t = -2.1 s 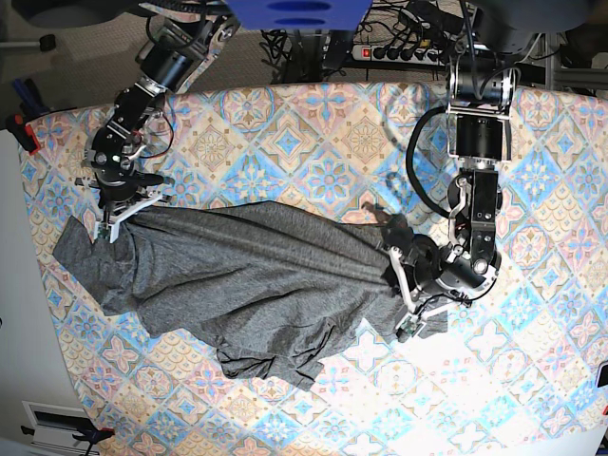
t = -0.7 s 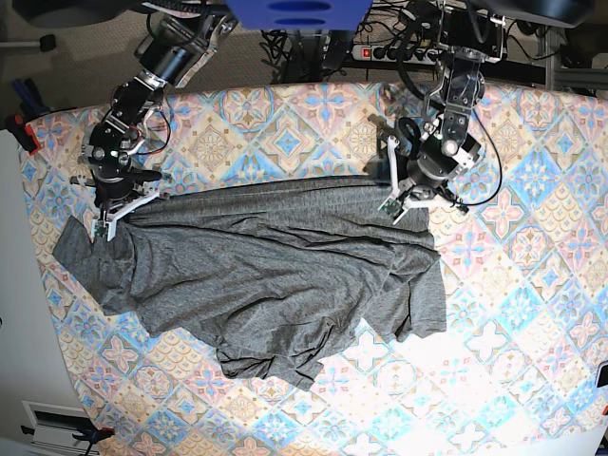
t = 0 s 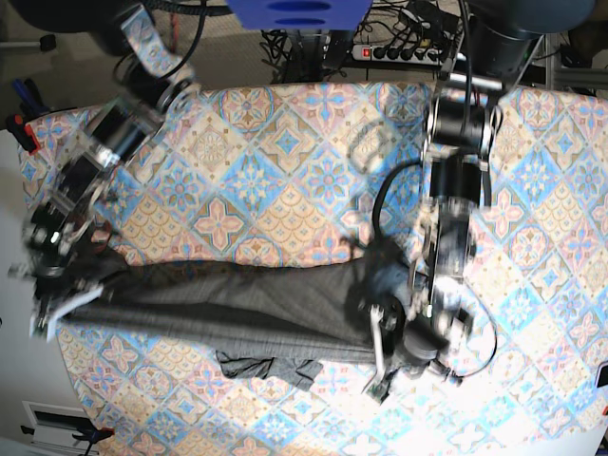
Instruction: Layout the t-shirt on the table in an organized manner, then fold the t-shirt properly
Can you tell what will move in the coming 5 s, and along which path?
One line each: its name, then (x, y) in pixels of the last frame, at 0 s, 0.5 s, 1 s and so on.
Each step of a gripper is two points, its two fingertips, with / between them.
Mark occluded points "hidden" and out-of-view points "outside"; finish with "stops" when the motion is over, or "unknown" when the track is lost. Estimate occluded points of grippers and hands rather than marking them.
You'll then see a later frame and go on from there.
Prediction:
grey t-shirt: (247, 313) (255, 370) (257, 397) (222, 382) (187, 361) (218, 349) (249, 344) (255, 334) (225, 316) (183, 285) (176, 273)
robot's left gripper: (397, 357)/(397, 357) (402, 449)/(401, 448) (422, 452)/(421, 451) outside outside outside (323, 434)/(316, 429) (256, 403)/(246, 393) (265, 252)/(265, 252) (266, 227)/(266, 227) (272, 244)/(272, 244)
robot's right gripper: (70, 297)/(69, 297) (77, 410)/(76, 410) outside outside outside outside outside outside (114, 426)/(112, 426) (2, 269)/(1, 269) (14, 250)/(13, 250)

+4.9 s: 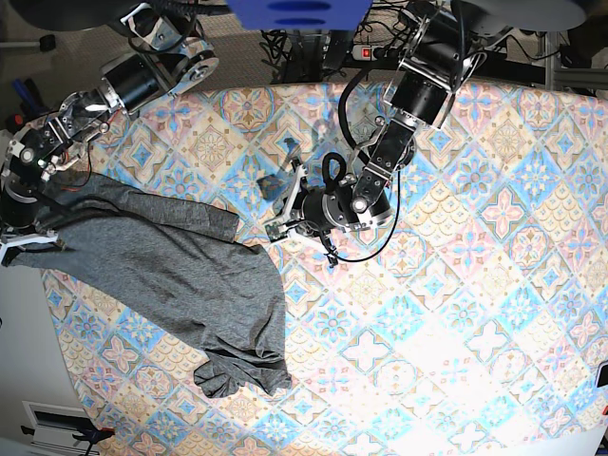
grey t-shirt: (176, 273) (176, 273) (176, 273) (176, 273) (176, 273) (181, 262) (195, 236) (249, 223) (247, 219) (243, 212) (242, 211)
robot's left gripper: (268, 232)/(268, 232) (243, 300)/(230, 285) (270, 299)/(258, 285) (232, 298)/(220, 285) (236, 284)/(225, 270) (223, 252)/(222, 250) (289, 201)/(288, 199) (411, 187)/(410, 186) (412, 208)/(400, 198) (375, 270)/(362, 257) (332, 288)/(325, 273)
robot's right gripper: (12, 251)/(11, 250) (21, 240)/(20, 239) (24, 233)/(22, 232) (45, 241)/(45, 241) (45, 241)/(44, 240) (45, 241)/(44, 241) (44, 241)/(43, 241) (48, 242)/(47, 241) stops

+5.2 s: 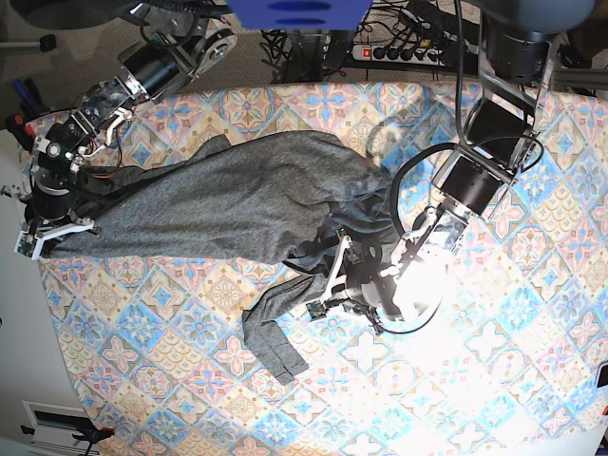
grey t-shirt: (242, 211) (242, 211) (236, 251) (234, 270) (239, 257) stops
robot's left gripper: (332, 285)/(326, 270) (341, 260)/(338, 249) (322, 336)/(322, 336) outside (439, 287)/(439, 287) (458, 254)/(448, 248) (438, 322)/(414, 306) (287, 300)/(270, 282) (308, 282)/(287, 270) (321, 273)/(301, 264) (294, 275)/(292, 274)
robot's right gripper: (49, 240)/(48, 240) (58, 250)/(57, 250) (57, 251)/(56, 250) (36, 297)/(35, 296) (84, 210)/(83, 210) (138, 192)/(137, 192) stops

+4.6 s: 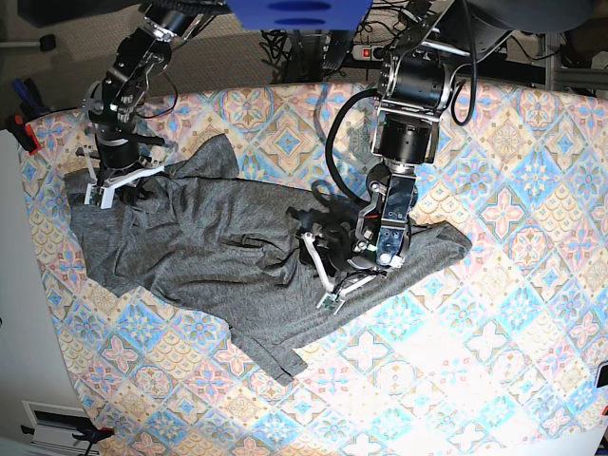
robot's left gripper: (318, 274)/(298, 265) (294, 290)/(292, 289) (309, 309)/(307, 308) (292, 300)/(280, 292) (287, 294)/(276, 287) (295, 303)/(284, 295) (302, 315)/(291, 306) (316, 297)/(305, 289) (302, 296)/(301, 296) (290, 355)/(289, 354) (327, 335)/(326, 334)

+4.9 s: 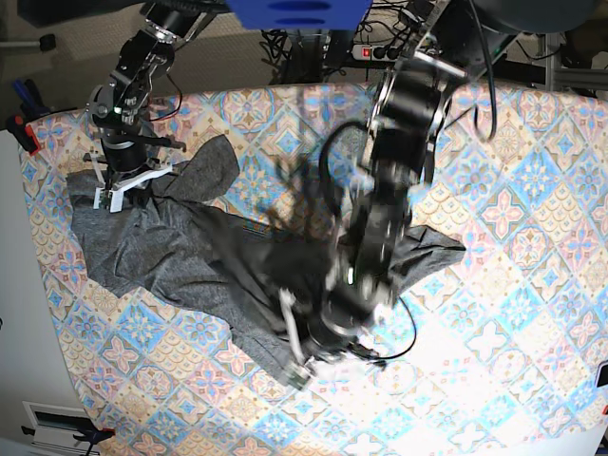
grey t-shirt: (237, 261) (243, 271) (249, 280) (255, 290) (259, 262) (261, 247) (265, 250) (274, 244) (277, 239) stops
robot's left gripper: (307, 355)/(306, 354) (345, 362)/(343, 361) outside (433, 260)/(432, 259) (435, 180)/(434, 179) (447, 168)/(446, 167) (445, 203)/(444, 202) (476, 180)/(475, 179) (470, 200)/(469, 199) (489, 196)/(487, 195) (491, 201)/(467, 186)
robot's right gripper: (145, 193)/(144, 192) (110, 269)/(109, 269) (38, 377)/(37, 376) (139, 216)/(138, 216) (142, 154)/(141, 154) (138, 149)/(137, 148) (166, 160)/(155, 158) (165, 163)/(152, 160) (167, 163)/(153, 160) (170, 163)/(150, 159) (174, 159)/(155, 154)

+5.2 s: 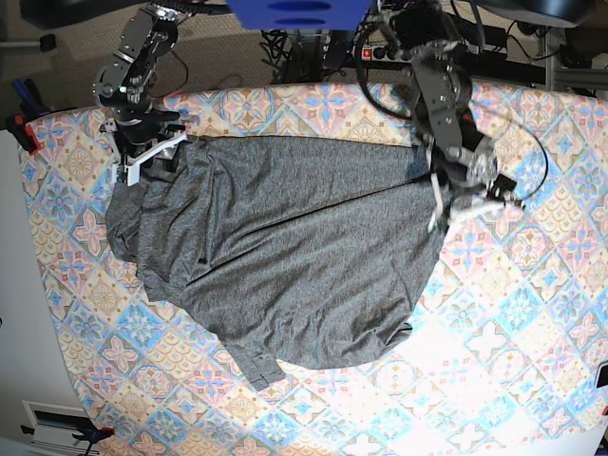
grey t-shirt: (277, 239) (277, 239) (280, 239) (282, 239) (282, 239) (282, 239) (282, 239) (282, 239) (281, 239) (269, 240) (252, 233)
robot's left gripper: (483, 218)/(458, 205) (387, 349)/(367, 334) (348, 302)/(331, 288) (445, 281)/(428, 275) (436, 282)/(418, 277) (430, 321)/(408, 307) (445, 289)/(423, 275) (444, 292)/(421, 278) (444, 292)/(421, 278) (443, 283)/(421, 269) (441, 280)/(419, 266)
robot's right gripper: (175, 158)/(155, 153) (183, 161)/(163, 157) (183, 160)/(163, 157) (178, 183)/(158, 179) (159, 215)/(138, 210) (157, 213)/(137, 208) (127, 202)/(108, 196) (142, 190)/(127, 183) (125, 184)/(125, 184) (65, 201)/(64, 200) (44, 171)/(44, 171)

